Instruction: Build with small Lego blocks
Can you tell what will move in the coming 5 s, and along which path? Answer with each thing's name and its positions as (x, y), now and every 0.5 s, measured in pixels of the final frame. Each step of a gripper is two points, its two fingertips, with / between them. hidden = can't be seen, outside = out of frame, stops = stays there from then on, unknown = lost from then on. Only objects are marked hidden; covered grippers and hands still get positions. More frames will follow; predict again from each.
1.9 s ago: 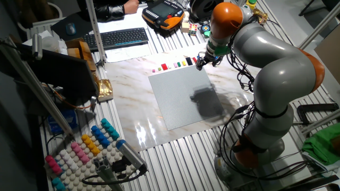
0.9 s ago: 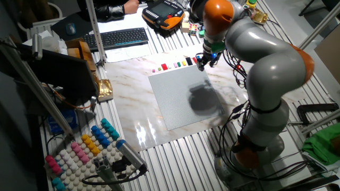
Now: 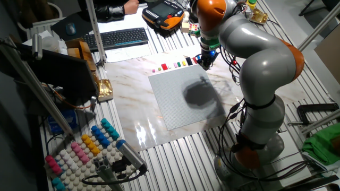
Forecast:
black two-finger gripper: (206, 70)/(208, 69) (206, 70)/(208, 69) (206, 70)/(208, 69) (206, 70)/(207, 69) (206, 69)/(208, 68) (207, 64)/(209, 63) (208, 58)/(210, 58) (209, 56)/(210, 56) (207, 56)/(210, 55) (204, 57)/(210, 55) (202, 56)/(208, 55)

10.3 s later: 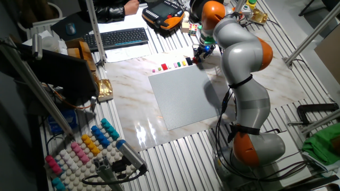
blue Lego brick: (199, 59) (199, 59) (199, 59) (199, 59) (199, 60) (199, 60) (200, 60) (201, 60) (201, 60) (200, 61) (194, 65)
black two-finger gripper: (198, 60)/(205, 58) (197, 61)/(204, 59) (196, 61)/(203, 59) (196, 62)/(202, 60) (197, 62)/(201, 60) (198, 61)/(202, 60) (199, 60)/(202, 59) (200, 61)/(203, 60) (200, 61)/(203, 60) (199, 62)/(202, 60) (193, 65)/(196, 64)

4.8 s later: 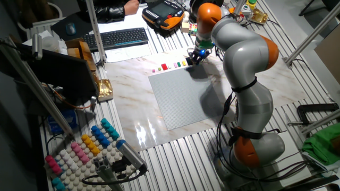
blue Lego brick: (197, 63) (190, 68) (187, 71) (186, 73) stops
black two-finger gripper: (195, 63)/(199, 62) (188, 68)/(192, 67) (186, 71)/(190, 70) (184, 74)/(188, 72) stops

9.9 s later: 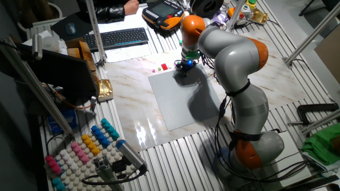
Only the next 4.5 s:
black two-finger gripper: (183, 73)/(187, 72) (183, 73)/(187, 72) (183, 73)/(187, 72) (183, 73)/(187, 72) (183, 74)/(187, 72) (183, 74)/(187, 73) (183, 74)/(187, 73) (183, 71)/(188, 70) (184, 65)/(193, 63) (186, 62)/(197, 59)

